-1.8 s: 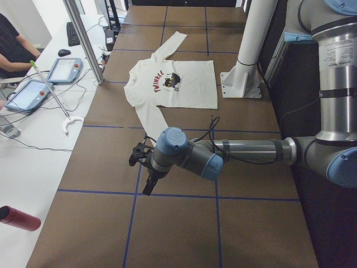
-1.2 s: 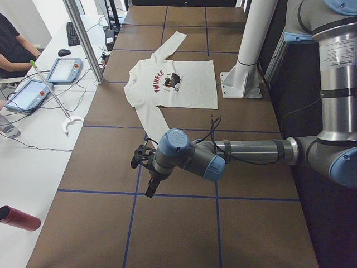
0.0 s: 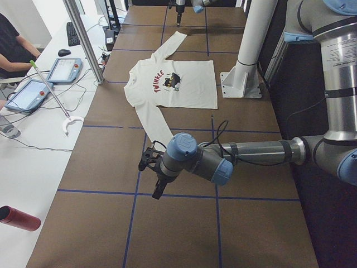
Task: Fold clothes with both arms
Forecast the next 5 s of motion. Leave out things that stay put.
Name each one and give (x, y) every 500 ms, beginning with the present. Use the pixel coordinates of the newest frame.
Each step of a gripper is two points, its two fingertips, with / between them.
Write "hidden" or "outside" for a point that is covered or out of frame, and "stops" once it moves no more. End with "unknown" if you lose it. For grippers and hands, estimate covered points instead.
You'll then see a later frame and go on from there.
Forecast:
robot's left gripper: (156, 194)/(164, 175) (156, 195)/(164, 176) (156, 195)/(164, 176) (156, 195)/(164, 176) (156, 195)/(164, 176) (155, 193)/(163, 174) (153, 191)/(162, 172) (153, 191)/(162, 172) (152, 186)/(160, 167) (154, 163)/(158, 146) (156, 161)/(157, 146)
robot's right gripper: (178, 28)/(178, 24) (176, 31)/(178, 27) (176, 33)/(178, 29) (177, 34)/(178, 30) (177, 33)/(177, 33) (174, 32)/(174, 32) (167, 45)/(167, 45) (166, 71)/(166, 71) (162, 89)/(164, 87) (161, 84)/(166, 80) (160, 60)/(166, 58)

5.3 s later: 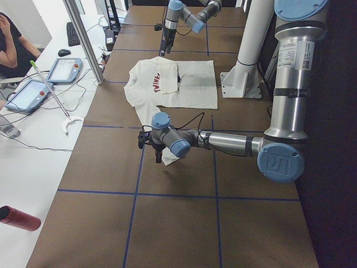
cream long-sleeved shirt: (167, 93) (167, 93) (167, 93) (167, 92) (167, 90) (168, 88) (169, 85) stops
robot's left gripper: (158, 162)/(159, 149) (164, 165)/(165, 153) (168, 164)/(168, 155) (170, 155)/(170, 155) (169, 134)/(169, 133) (164, 83)/(164, 83) (165, 57)/(165, 57) (171, 60)/(170, 57) (176, 69)/(173, 60) (182, 77)/(179, 67) (182, 80)/(179, 70)
robot's right gripper: (162, 57)/(167, 54) (164, 58)/(169, 55) (165, 57)/(169, 54) (165, 55)/(169, 53) (166, 51)/(170, 49) (166, 40)/(169, 37) (168, 31)/(170, 27) (168, 30)/(170, 26) (176, 42)/(179, 38) (196, 61)/(200, 57) (204, 64)/(208, 60)

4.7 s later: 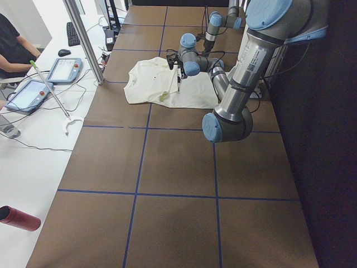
robot's left gripper: (182, 78)/(179, 68) (182, 80)/(179, 70) (182, 81)/(179, 71) (182, 81)/(178, 72) (183, 84)/(178, 75) (191, 90)/(184, 82) (209, 100)/(202, 93) (216, 108)/(209, 102) (218, 110)/(212, 105) (219, 109)/(216, 107) (217, 109)/(215, 108)
robot's right gripper: (201, 63)/(204, 59) (205, 64)/(208, 60) (208, 65)/(211, 61) (211, 64)/(212, 63) (212, 63)/(213, 63) (211, 62)/(211, 62) (207, 60)/(207, 60) stops

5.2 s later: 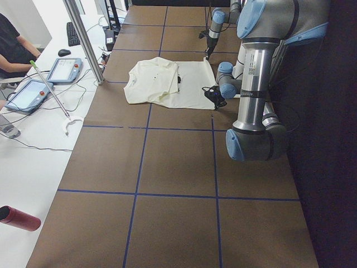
cream long-sleeved shirt: (170, 83) (174, 81) (178, 79) (182, 78) (186, 78) (183, 80) (181, 82) (176, 83) (172, 84) stops
robot's left gripper: (216, 108)/(216, 108) (218, 93)/(218, 93) (222, 79)/(222, 79) (230, 77)/(230, 76) (233, 77)/(233, 76) (234, 79)/(234, 79) (215, 81)/(215, 81) (190, 87)/(190, 87) (170, 95)/(170, 95) (159, 103)/(159, 102) (157, 102)/(156, 102)
robot's right gripper: (206, 60)/(206, 60) (210, 56)/(210, 56) (215, 45)/(215, 45) (218, 42)/(218, 42) (220, 41)/(220, 41) (219, 40)/(219, 40) (204, 41)/(204, 41) (186, 47)/(186, 47) (169, 53)/(169, 53) (162, 58)/(162, 57) (160, 58)/(161, 58)

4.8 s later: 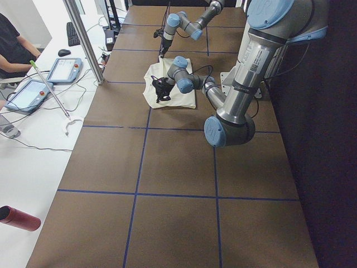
cream long-sleeved shirt: (170, 84) (170, 84) (170, 84) (170, 84) (170, 84) (170, 84) (170, 84) (178, 81) (193, 77) (200, 76) (202, 76)
robot's left gripper: (158, 102)/(157, 102) (156, 102)/(154, 100) (156, 100)/(153, 96) (157, 100)/(155, 96) (158, 100)/(156, 96) (158, 101)/(155, 96) (158, 101)/(156, 97) (158, 98)/(156, 94) (160, 94)/(157, 90) (163, 93)/(160, 88) (184, 93)/(181, 88)
robot's right gripper: (161, 58)/(161, 58) (158, 57)/(159, 57) (162, 53)/(165, 52) (175, 57)/(180, 54) (182, 62)/(187, 59) (185, 63)/(189, 60) (187, 62)/(189, 61) (198, 60)/(198, 60) (226, 60)/(226, 59) (232, 60)/(233, 58) (214, 52)/(219, 48)

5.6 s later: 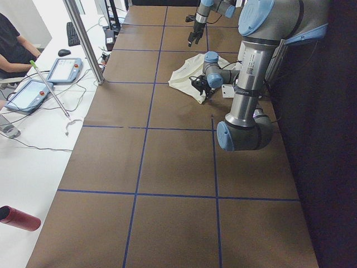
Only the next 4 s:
cream long-sleeved shirt: (201, 76) (199, 76) (198, 76) (192, 78) (182, 80) (175, 82) (173, 83) stops
robot's left gripper: (206, 99)/(202, 95) (205, 101)/(201, 98) (201, 101)/(200, 100) (180, 99)/(180, 99) (150, 93)/(150, 93) (142, 88)/(141, 87) (156, 82)/(152, 76) (159, 83)/(155, 77) (160, 84)/(156, 79)
robot's right gripper: (189, 47)/(195, 45) (187, 49)/(193, 46) (187, 49)/(193, 46) (187, 49)/(193, 46) (187, 49)/(193, 46) (188, 53)/(193, 50) (188, 63)/(192, 59) (193, 70)/(194, 62) (195, 74)/(193, 65)

